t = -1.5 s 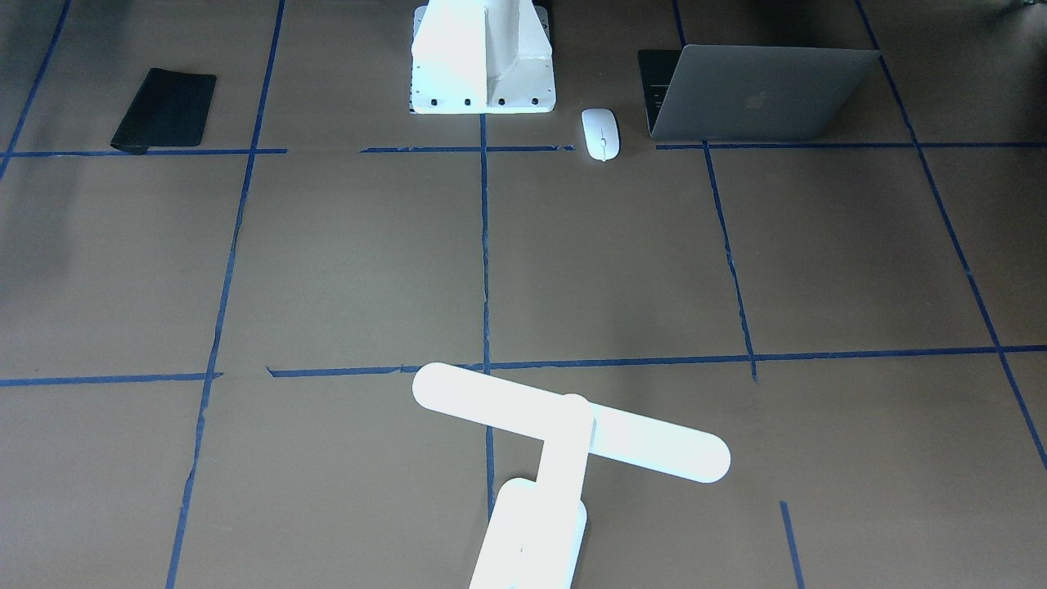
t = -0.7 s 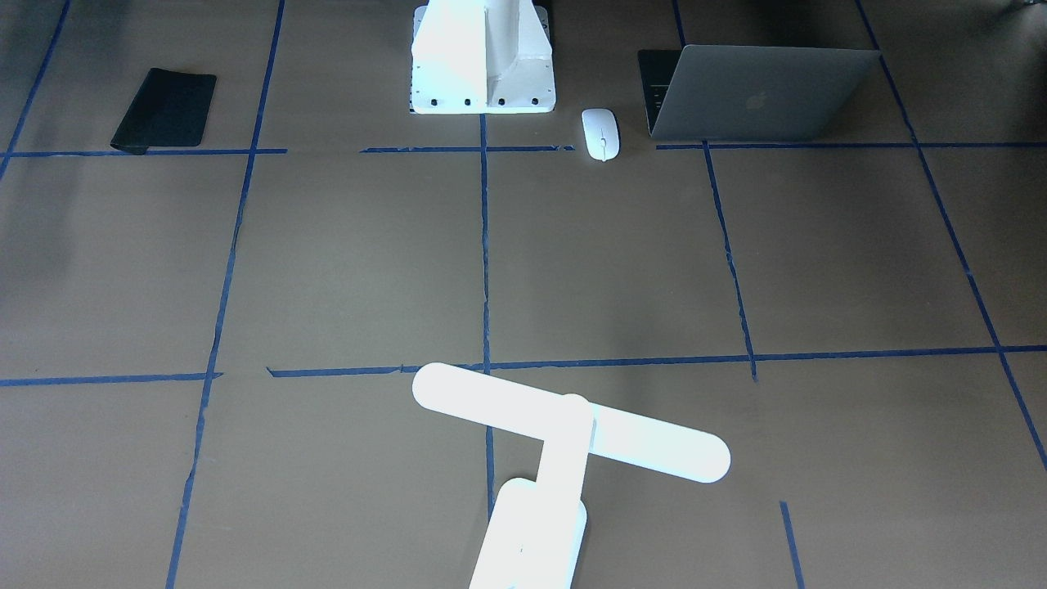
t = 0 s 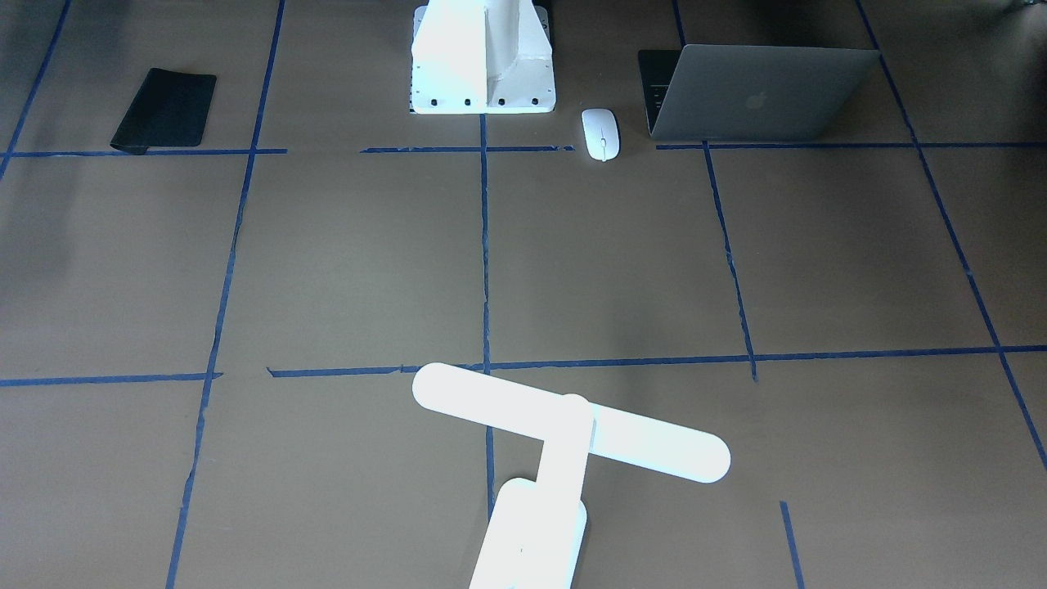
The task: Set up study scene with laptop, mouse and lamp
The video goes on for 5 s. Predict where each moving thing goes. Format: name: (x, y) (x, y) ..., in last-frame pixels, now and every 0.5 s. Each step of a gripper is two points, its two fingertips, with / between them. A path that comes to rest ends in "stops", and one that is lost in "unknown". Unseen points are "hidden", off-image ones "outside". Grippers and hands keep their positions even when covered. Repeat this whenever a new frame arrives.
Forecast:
gray laptop: (751, 93) (751, 93) (751, 93) (751, 93) (751, 93) (751, 93) (751, 93) (751, 93) (741, 87) (752, 99) (774, 128)
robot's left gripper: outside outside/(1028, 185) (980, 213)/(927, 169) (868, 166)/(829, 113) (789, 92)/(768, 35) (774, 74)/(762, 18) (784, 84)/(772, 32) (782, 95)/(771, 49) (773, 79)/(772, 76) (778, 86)/(777, 82) (807, 108)/(807, 105)

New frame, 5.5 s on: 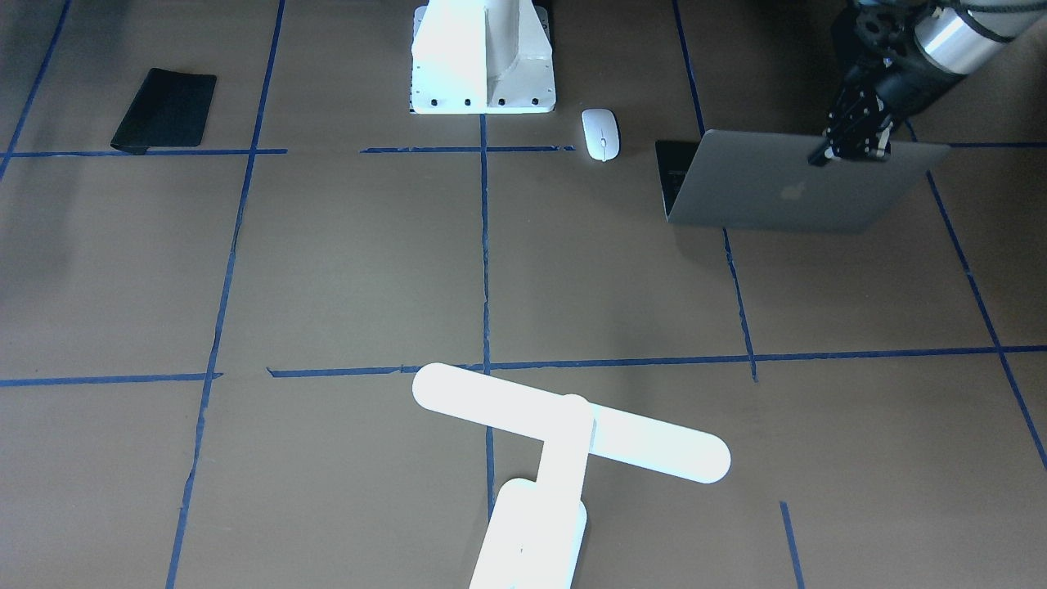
gray laptop: (792, 180) (747, 253) (699, 314) (647, 334) (639, 336) (632, 337) stops
robot's left gripper: (812, 163)/(812, 160) (786, 252)/(785, 249) (726, 323)/(726, 319) (671, 359)/(670, 355) (648, 373)/(644, 355) (671, 386)/(660, 345) (761, 342)/(742, 298) (865, 323)/(831, 273) (982, 294)/(925, 249) outside/(1020, 219) outside/(1044, 207)
robot's right gripper: outside outside outside outside outside outside outside outside outside outside (45, 165)/outside

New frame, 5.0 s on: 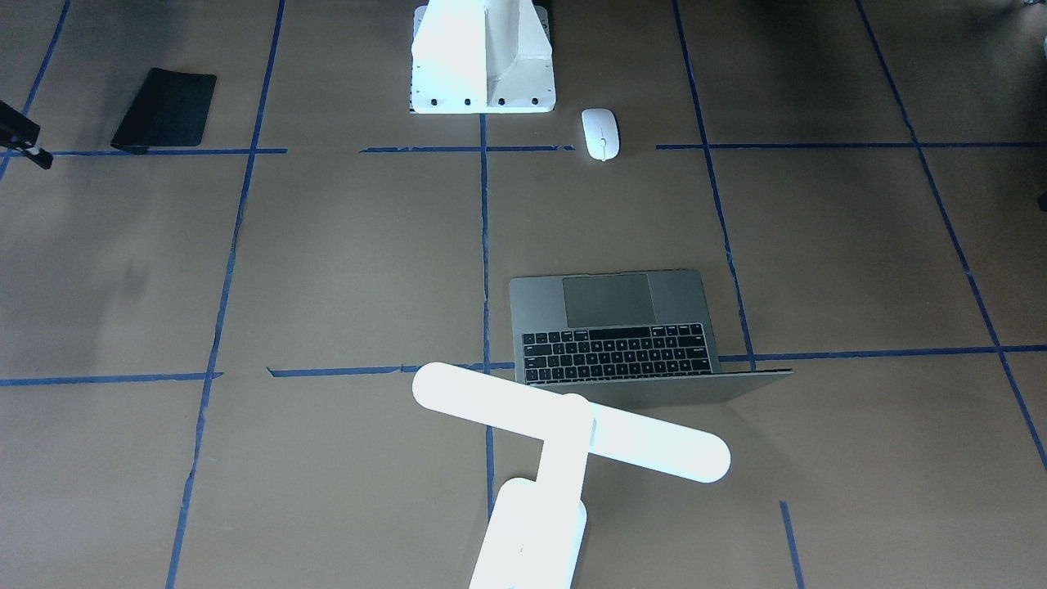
black mouse pad: (165, 110) (165, 110) (165, 110) (165, 110) (165, 110) (165, 110) (165, 110) (173, 108) (193, 113) (225, 131) (287, 184)
robot's right gripper: (48, 164)/outside (101, 140)/(48, 148) (120, 120)/(69, 125) (156, 121)/(107, 125) (148, 122)/(105, 128) (145, 128)/(106, 133) (138, 134)/(115, 136) (141, 133)/(125, 135) (148, 133)/(147, 133) (194, 159)/(193, 159) (249, 211)/(249, 211)

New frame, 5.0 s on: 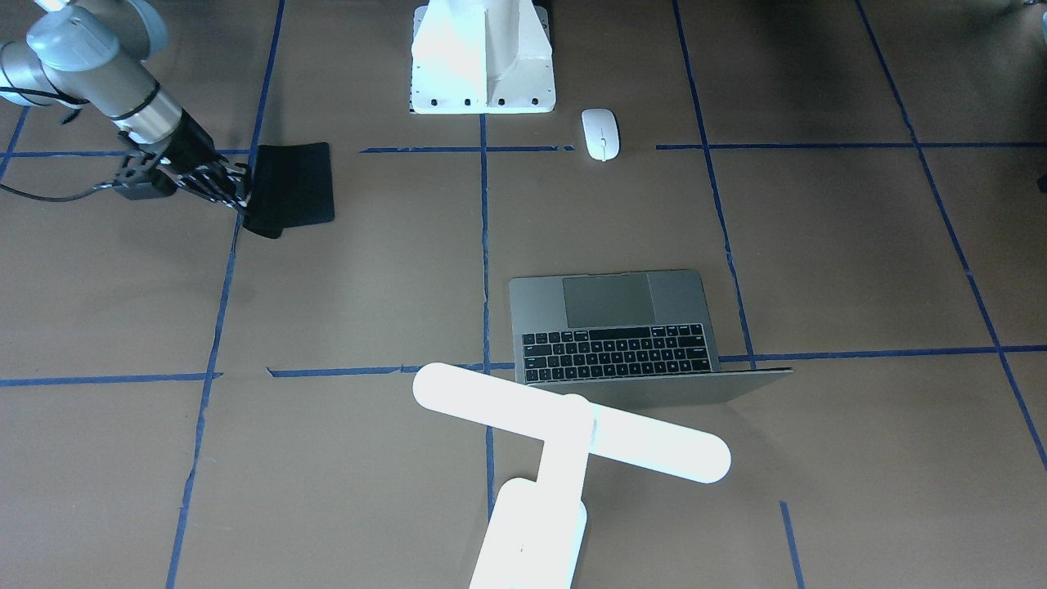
black mouse pad: (290, 187) (343, 240) (397, 293) (433, 330) (431, 335) stops
robot's left gripper: outside/(1044, 189) outside/(1039, 185) outside/(1038, 184) outside/(1038, 184) outside/(1038, 184) outside/(1037, 182) outside/(986, 146) (925, 137)/(866, 114) (839, 135)/(779, 124) (730, 128)/(673, 122) (656, 113)/(604, 109)
robot's right gripper: (253, 214)/(252, 214) (335, 274)/(334, 274) (391, 343)/(390, 343) (398, 362)/(397, 362) (396, 364)/(390, 363) (398, 365)/(354, 357) (310, 344)/(245, 342) (150, 299)/(70, 311) outside outside outside

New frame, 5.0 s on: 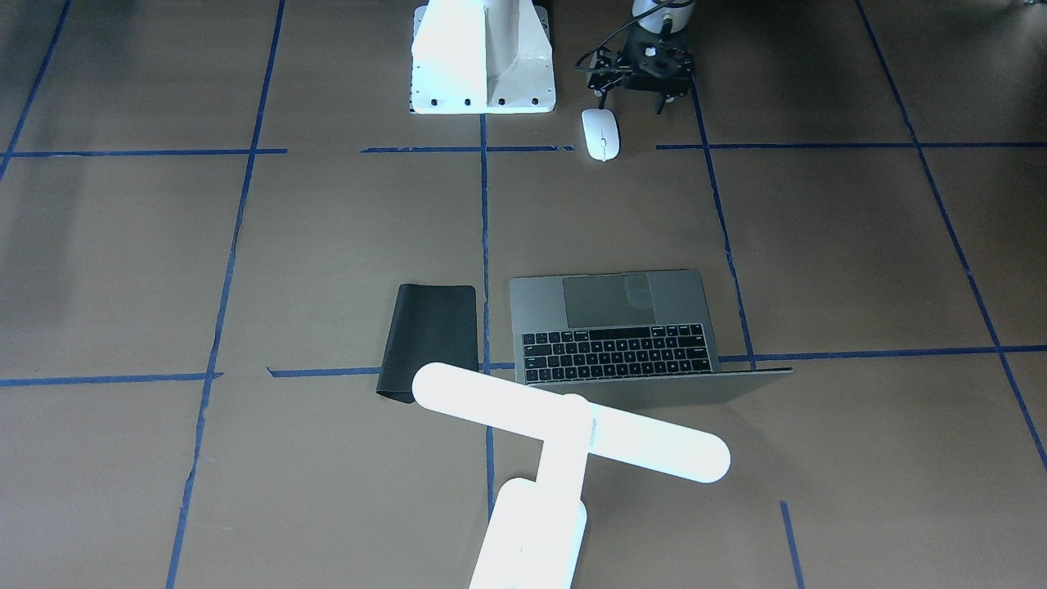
white computer mouse: (600, 134) (600, 134) (600, 134) (600, 134) (600, 134) (600, 133) (599, 131) (597, 128) (544, 158) (493, 199) (449, 265)
robot's left gripper: (654, 114)/(602, 109) (628, 118)/(578, 119) (629, 125)/(581, 129) (627, 123)/(579, 126) (625, 123)/(578, 125) (623, 127)/(575, 129) (614, 130)/(582, 132) (611, 122)/(579, 122) (574, 133)/(540, 130) (504, 194)/(466, 191) (449, 278)/(409, 276)

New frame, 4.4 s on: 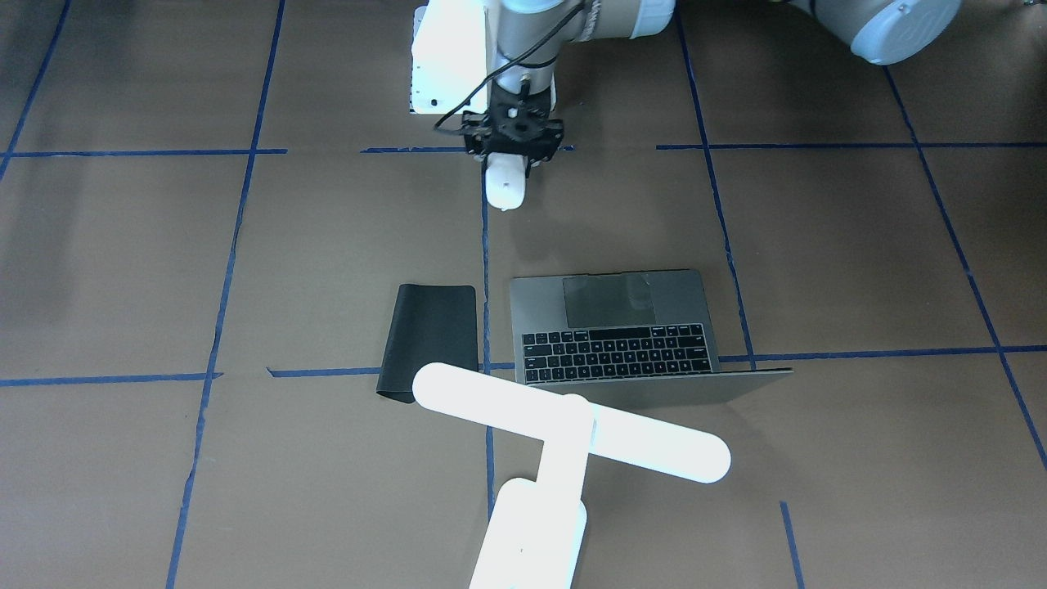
white computer mouse: (505, 180) (462, 246) (418, 312) (408, 339) (417, 345) stops
robot's left gripper: (524, 176)/(488, 172) (464, 252)/(424, 249) (425, 317)/(385, 316) (434, 333)/(395, 331) (442, 331)/(393, 327) (454, 314)/(393, 309) (540, 251)/(480, 244) (698, 210)/(637, 199) (935, 192)/(866, 178) outside/(997, 148) outside

